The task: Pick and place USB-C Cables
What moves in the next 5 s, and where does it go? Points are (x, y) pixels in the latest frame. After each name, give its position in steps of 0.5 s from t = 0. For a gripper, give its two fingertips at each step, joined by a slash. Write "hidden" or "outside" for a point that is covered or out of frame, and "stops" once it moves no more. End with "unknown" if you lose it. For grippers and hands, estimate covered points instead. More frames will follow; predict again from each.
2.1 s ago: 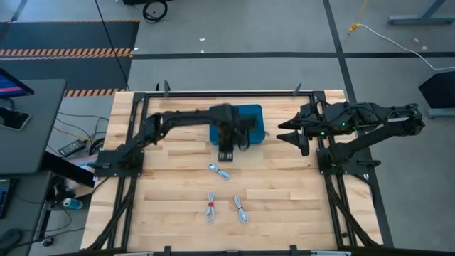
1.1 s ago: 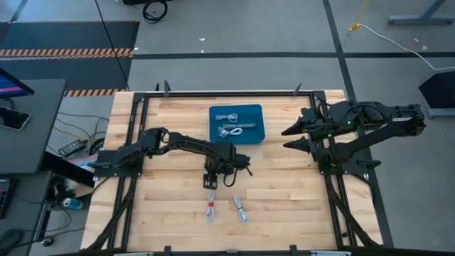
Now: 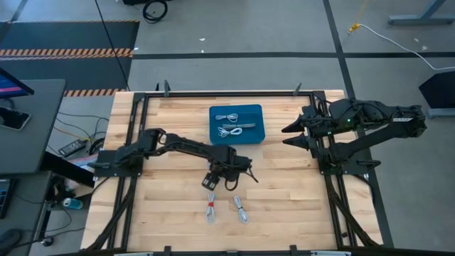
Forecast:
white coiled cable with dark tie: hidden hidden hidden hidden hidden hidden hidden (231, 128) (231, 127) (234, 123) (239, 117)
robot's left gripper: (218, 171)/(214, 178) (228, 164)/(224, 170) (235, 165)/(231, 170) (232, 161)/(227, 165) (231, 160)/(226, 164) (235, 162)/(232, 165) (236, 164)/(236, 165) (252, 144)/(252, 144) (248, 123)/(248, 123) (246, 123)/(246, 123) (244, 115)/(244, 115)
robot's right gripper: (283, 142)/(282, 132) (283, 142)/(282, 132) (283, 142)/(282, 132) (283, 143)/(282, 133) (283, 142)/(282, 132) (283, 142)/(282, 132) (282, 142)/(282, 132) (282, 141)/(281, 131) (283, 136)/(281, 125) (298, 132)/(291, 119) (297, 132)/(290, 119)

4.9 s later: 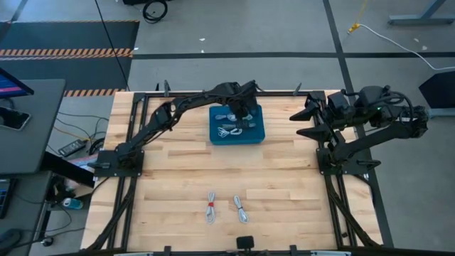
white coiled cable with dark tie: (239, 117) (238, 118) (234, 120) (230, 122) stops
robot's left gripper: (245, 115)/(245, 115) (242, 116)/(242, 116) (238, 117)/(238, 117) (237, 118)/(237, 118) (233, 120)/(233, 120) (233, 120)/(233, 120) (233, 120)/(233, 120) (233, 120)/(233, 123) (232, 120)/(234, 123) (223, 126)/(225, 129) (218, 138)/(220, 142)
robot's right gripper: (297, 132)/(290, 119) (297, 132)/(290, 119) (297, 132)/(290, 119) (297, 132)/(290, 119) (298, 133)/(290, 120) (298, 134)/(291, 122) (298, 134)/(291, 122) (298, 135)/(291, 122) (299, 136)/(291, 123) (286, 132)/(281, 118) (280, 143)/(275, 130)

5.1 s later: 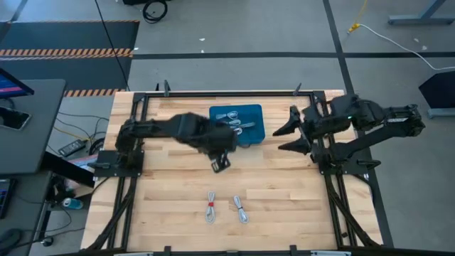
white coiled cable with red tie: (210, 207) (210, 207) hidden hidden hidden hidden hidden (222, 184) (227, 175) (237, 178) (240, 177)
robot's left gripper: (218, 145)/(220, 149) (203, 174)/(206, 177) (185, 197)/(188, 200) (204, 209)/(208, 211) (209, 212)/(214, 214) (213, 211)/(218, 213) (213, 209)/(214, 209) (221, 192)/(221, 192) (225, 184)/(225, 184) (236, 188)/(236, 188) (240, 189)/(240, 189)
robot's right gripper: (278, 149)/(273, 137) (272, 184)/(269, 174) (256, 203)/(256, 193) (298, 191)/(300, 180) (300, 181)/(305, 171) (296, 180)/(300, 170) (285, 185)/(286, 176) (282, 179)/(280, 168) (264, 178)/(264, 167) (241, 177)/(242, 164) (234, 181)/(234, 168)

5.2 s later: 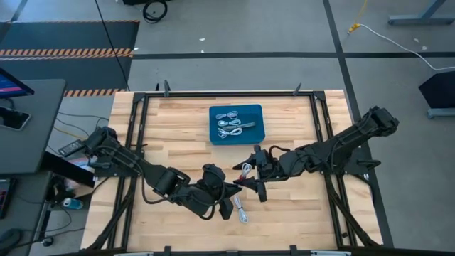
white coiled cable with red tie: (242, 177) (243, 178) (250, 157) (258, 133) (252, 117) (250, 116) (251, 116) (245, 113) (232, 118) (232, 123) hidden
robot's left gripper: (241, 189)/(241, 189) (241, 189)/(241, 189) (245, 192)/(247, 197) (232, 202)/(235, 209) (232, 195)/(235, 201) stops
robot's right gripper: (233, 180)/(233, 167) (235, 174)/(235, 173) (239, 171)/(239, 170) (257, 131)/(258, 131) (251, 104)/(251, 104) (240, 105)/(241, 105) (259, 105)/(259, 106) (247, 104)/(247, 104) (235, 108)/(235, 108) (235, 113)/(236, 113) (225, 126)/(226, 126)

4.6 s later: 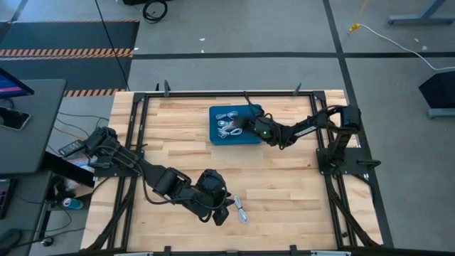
white coiled cable with red tie: (232, 124) hidden (246, 129) (247, 131) (247, 136) (245, 141) stops
robot's left gripper: (231, 195)/(235, 202) (231, 195)/(234, 202) (232, 192)/(236, 198) (235, 185)/(239, 191) (236, 183)/(240, 189) (237, 183)/(241, 189) (237, 183)/(241, 189) (237, 183)/(241, 189) (234, 188)/(238, 194) (230, 191)/(233, 198) (227, 206)/(230, 213)
robot's right gripper: (233, 115)/(233, 115) (225, 125)/(226, 125) (240, 121)/(240, 121) (244, 127)/(244, 126) (242, 138)/(242, 138) (239, 147)/(238, 146) (238, 150)/(237, 147) (235, 143)/(233, 139) (251, 132)/(251, 127) (284, 159)/(284, 154) (283, 184)/(284, 174)

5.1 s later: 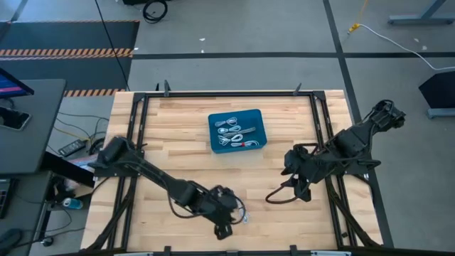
white coiled cable with black tie: (241, 210) (241, 210) (241, 210) (242, 209) (242, 204) (242, 191) (242, 177) stops
robot's left gripper: (233, 212)/(235, 220) (239, 206)/(237, 215) (242, 201)/(238, 209) (246, 200)/(242, 207) (244, 202)/(243, 203) (245, 196)/(245, 197) (234, 176)/(235, 177) stops
robot's right gripper: (282, 185)/(282, 175) (280, 189)/(279, 178) (278, 190)/(277, 180) (277, 191)/(276, 180) (277, 192)/(276, 181) (280, 197)/(278, 186) (267, 185)/(267, 173) (251, 180)/(251, 168) (249, 186)/(248, 174) (248, 178)/(248, 166) (251, 175)/(251, 173)

